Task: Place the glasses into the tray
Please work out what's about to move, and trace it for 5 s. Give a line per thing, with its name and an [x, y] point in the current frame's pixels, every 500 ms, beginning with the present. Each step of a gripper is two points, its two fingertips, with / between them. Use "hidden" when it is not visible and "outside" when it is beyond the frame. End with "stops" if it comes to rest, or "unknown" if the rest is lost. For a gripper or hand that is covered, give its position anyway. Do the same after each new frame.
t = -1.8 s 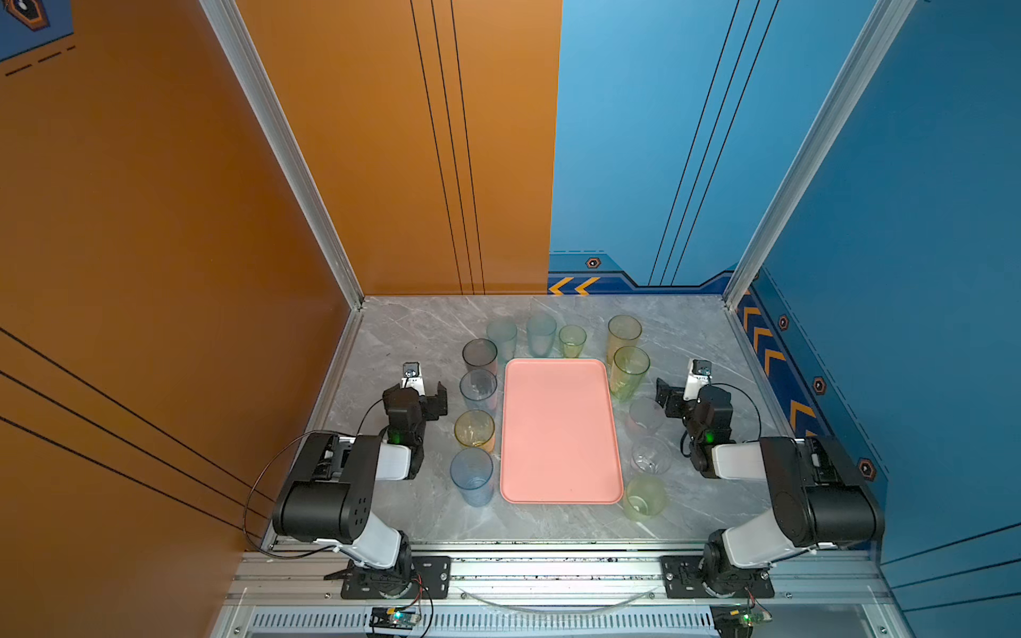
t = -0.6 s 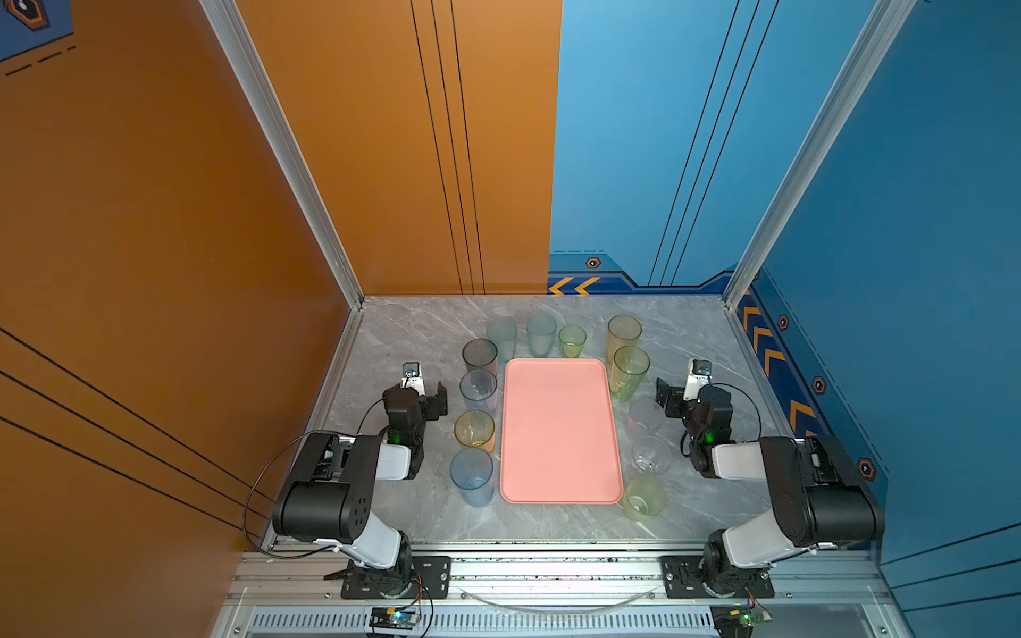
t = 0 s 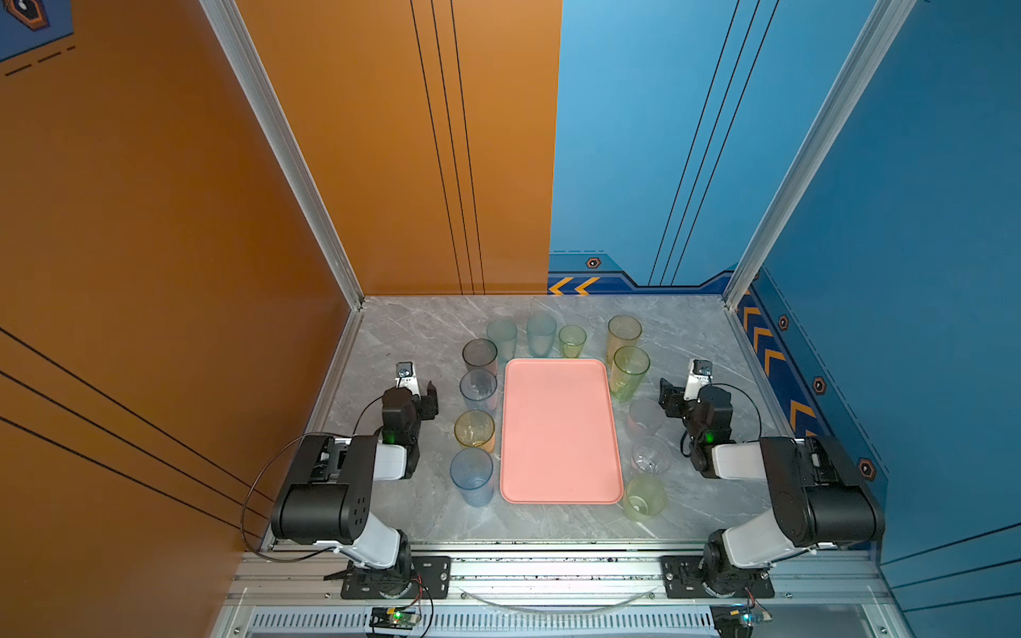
robot's left gripper: [403, 386]/[430, 384] [387, 358]/[416, 354] [402, 332]/[431, 330] [419, 329]/[446, 329] [419, 341]/[444, 340] stops
robot's right gripper: [664, 381]/[696, 384] [678, 378]/[711, 386] [703, 287]/[736, 294] [583, 313]/[600, 311] [580, 333]/[588, 332] stops

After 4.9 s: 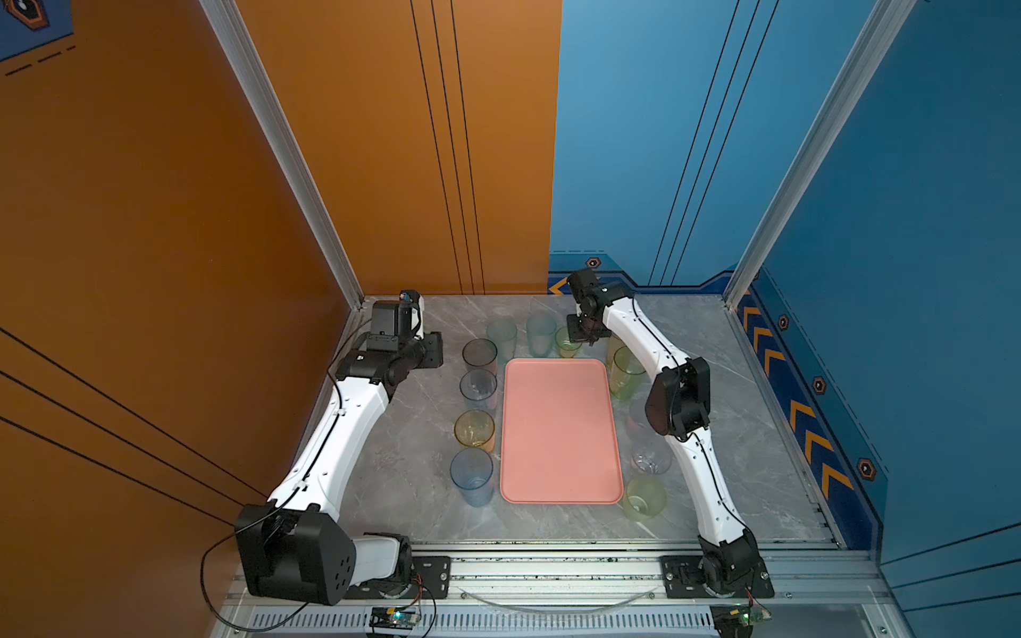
small yellow-green glass: [570, 341] [553, 348] [536, 358] [521, 381] [520, 376] [523, 372] stops
robot's left gripper: [418, 344]/[442, 344] [418, 348]/[442, 347] [422, 348]/[445, 347] [422, 348]/[446, 348] [422, 348]/[446, 348] [422, 349]/[445, 348] [423, 349]/[446, 349] [423, 349]/[447, 349] [425, 348]/[449, 348] [442, 350]/[466, 354] [439, 357]/[463, 360]
robot's right gripper: [582, 337]/[583, 337] [591, 311]/[592, 311] [550, 352]/[551, 351] [533, 373]/[534, 372] [534, 364]/[535, 363] [539, 357]/[540, 357] [537, 358]/[539, 357] [535, 357]/[540, 355] [536, 347]/[544, 344] [608, 346]/[623, 343] [659, 426]/[672, 426]

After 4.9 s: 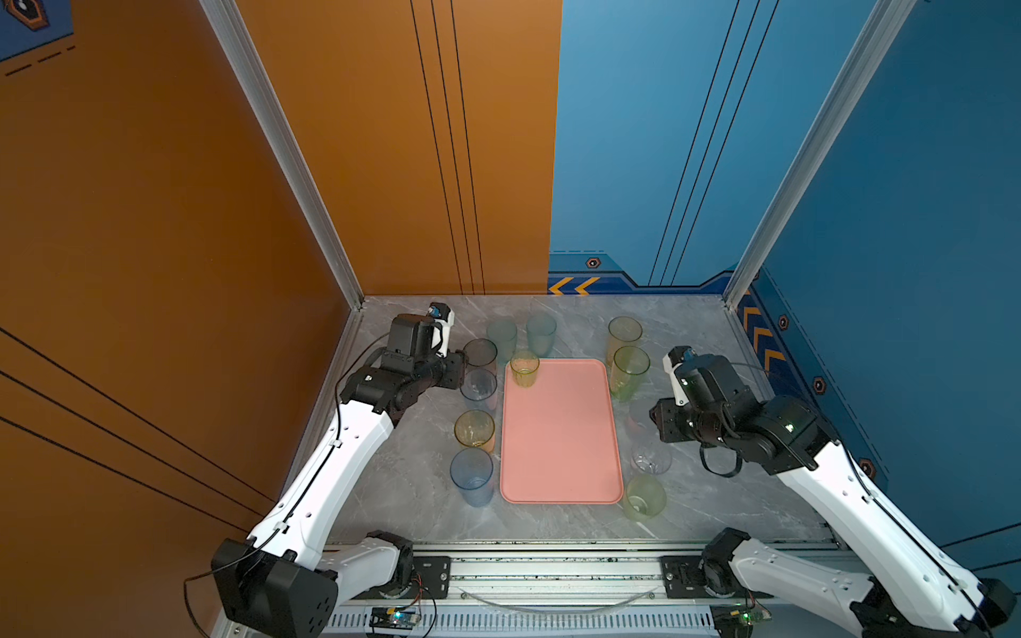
pale green textured glass: [643, 498] [643, 498] [643, 498] [643, 498] [642, 498] [641, 498] [637, 496] [617, 476] [579, 406] [558, 373] [557, 368]
robot's right gripper: [652, 415]/[665, 414] [668, 480]/[679, 479] [671, 502]/[681, 503] [664, 497]/[674, 498] [663, 498]/[672, 499] [660, 495]/[666, 496] [659, 497]/[661, 497] [638, 475]/[639, 475] [596, 393]/[597, 392] [574, 365]/[575, 364] [572, 359]/[573, 359]

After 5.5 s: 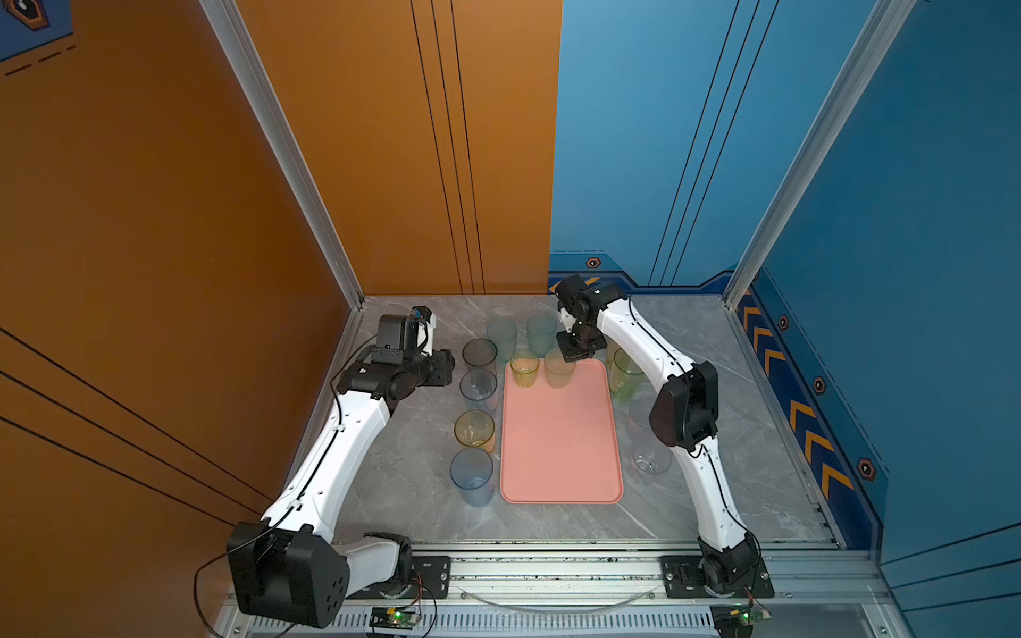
robot's left gripper: [431, 363]/[454, 363] [430, 363]/[453, 363] [430, 363]/[453, 363] [430, 363]/[454, 363] [431, 363]/[455, 363] [440, 363]/[463, 365] [453, 359]/[473, 362] stops
robot's right gripper: [573, 359]/[574, 358] [573, 359]/[574, 359] [572, 358]/[576, 358] [570, 358]/[578, 356] [574, 344]/[582, 342] [626, 370]/[635, 368] [671, 419]/[681, 420] [660, 417]/[669, 419] [662, 419]/[670, 421] [660, 417]/[667, 418] [659, 414]/[663, 414]

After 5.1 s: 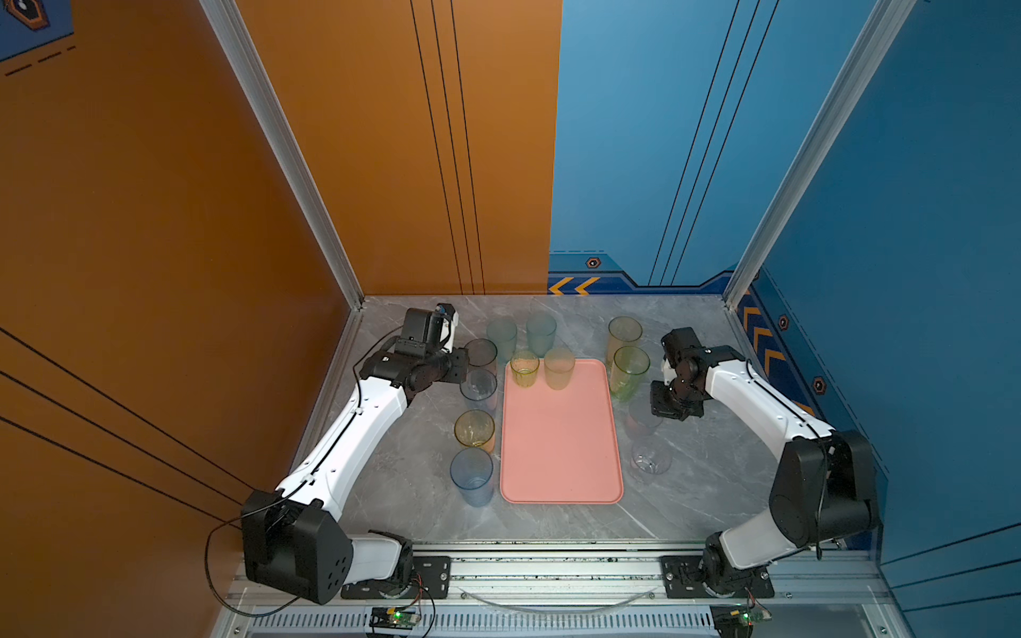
translucent pink glass: [643, 419] [647, 408] [640, 386] [596, 351] [588, 358] [585, 361] stops
robot's right gripper: [659, 414]/[662, 415] [666, 411]/[667, 411] [670, 383]/[672, 383] [611, 343]/[612, 343] [608, 345]/[609, 345] [603, 351]/[604, 351] [601, 355]/[602, 355] stops

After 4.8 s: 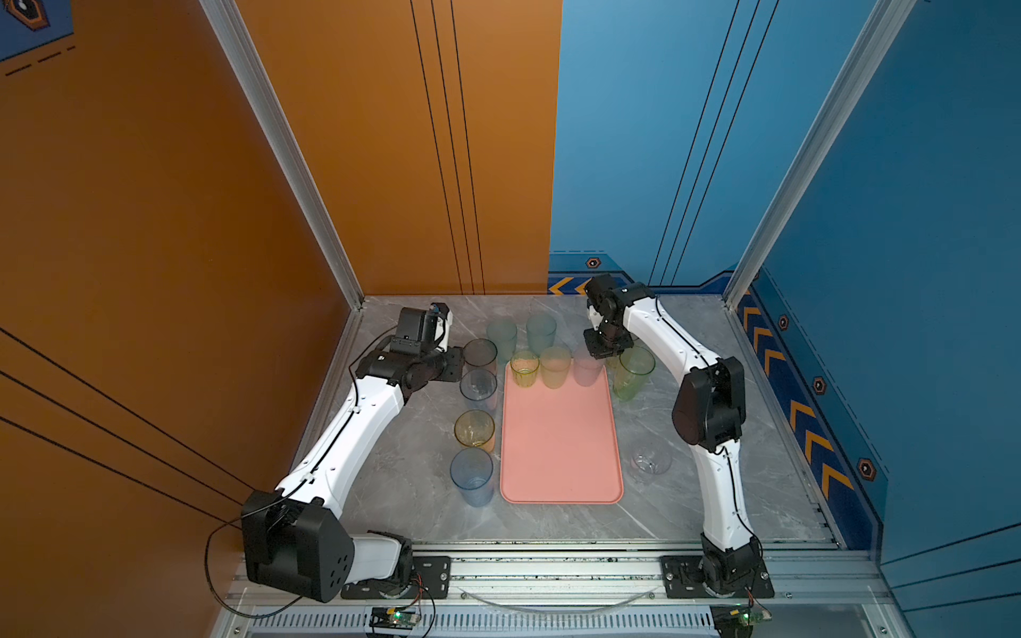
robot's left gripper: [443, 359]/[464, 361] [443, 359]/[464, 361] [443, 359]/[464, 361] [444, 353]/[464, 355] [453, 323]/[470, 325] [467, 344]/[483, 348] [535, 369]/[550, 378] [616, 438]/[628, 451] [627, 444]/[636, 454] [635, 442]/[642, 450] [634, 439]/[641, 447]
robot's right gripper: [597, 356]/[604, 355] [590, 354]/[601, 351] [587, 351]/[601, 348] [588, 337]/[602, 333] [598, 347]/[614, 343] [664, 407]/[678, 408] [681, 426]/[696, 430] [682, 403]/[697, 408] [687, 397]/[701, 403] stops

